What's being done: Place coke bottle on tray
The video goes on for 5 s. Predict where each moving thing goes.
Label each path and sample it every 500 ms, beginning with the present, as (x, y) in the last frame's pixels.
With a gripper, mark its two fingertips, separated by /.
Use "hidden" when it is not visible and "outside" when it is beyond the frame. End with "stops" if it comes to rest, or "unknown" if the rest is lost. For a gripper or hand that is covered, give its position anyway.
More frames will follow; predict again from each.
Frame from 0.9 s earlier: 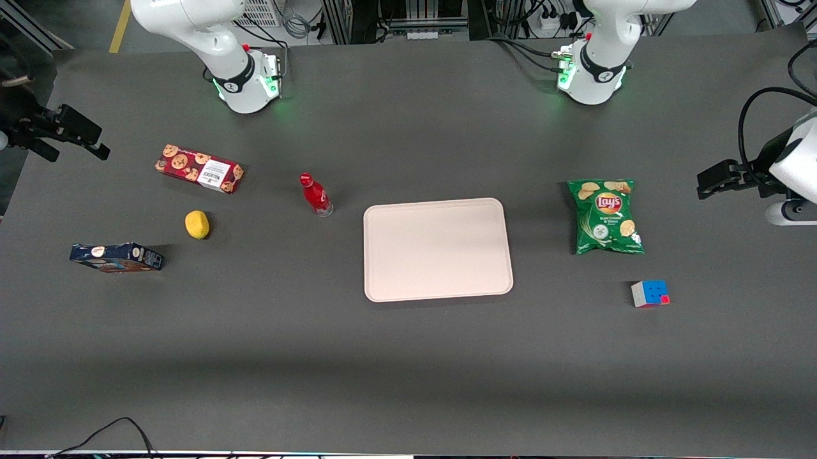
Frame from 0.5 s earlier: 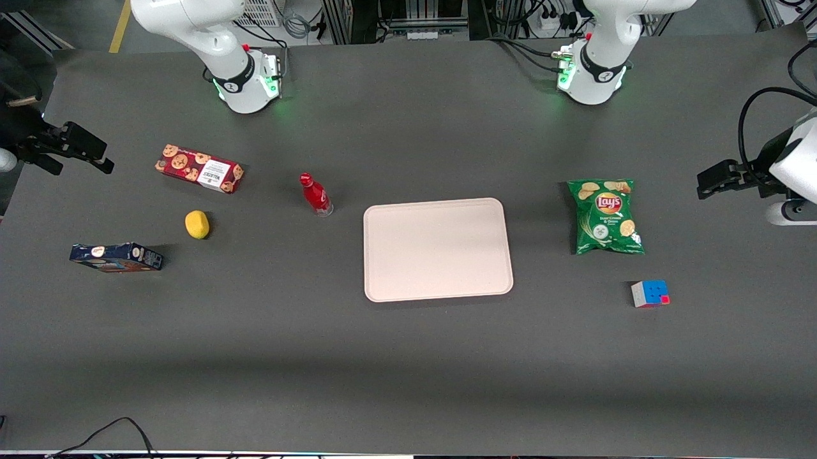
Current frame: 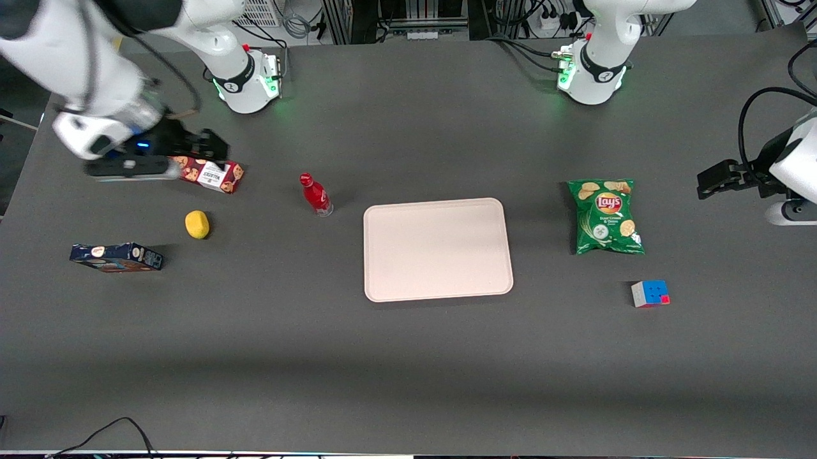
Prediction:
red coke bottle: (317, 195) (317, 195) (317, 195) (317, 195) (317, 195) (318, 196) (328, 209) (339, 224) (351, 239) (369, 253) (386, 256)
gripper: (176, 169)/(222, 167) (285, 180)/(323, 177) (294, 186)/(329, 183) (294, 185)/(328, 182) (301, 185)/(323, 184) (306, 186)/(317, 185) (294, 179)/(307, 179) (274, 176)/(290, 175) (330, 225)/(345, 224) (359, 250)/(373, 250) (379, 251)/(392, 251)

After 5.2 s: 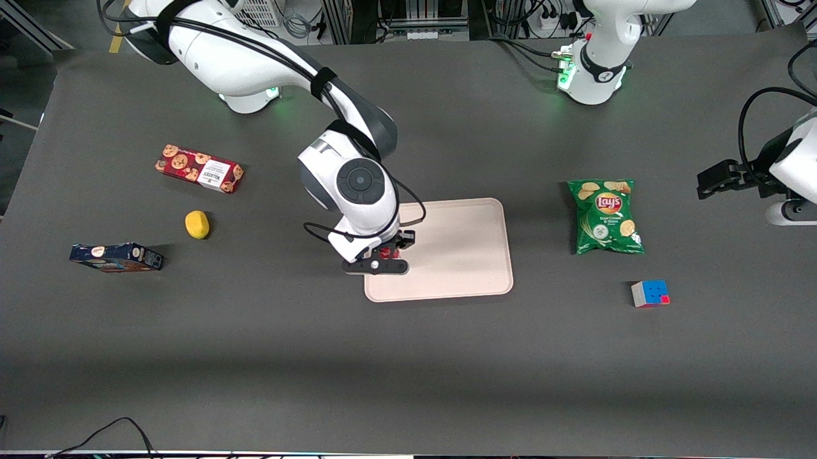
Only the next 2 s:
gripper: (381, 250)/(394, 250) (381, 250)/(400, 250) (358, 254)/(398, 257) (248, 236)/(294, 238) (123, 179)/(169, 179)

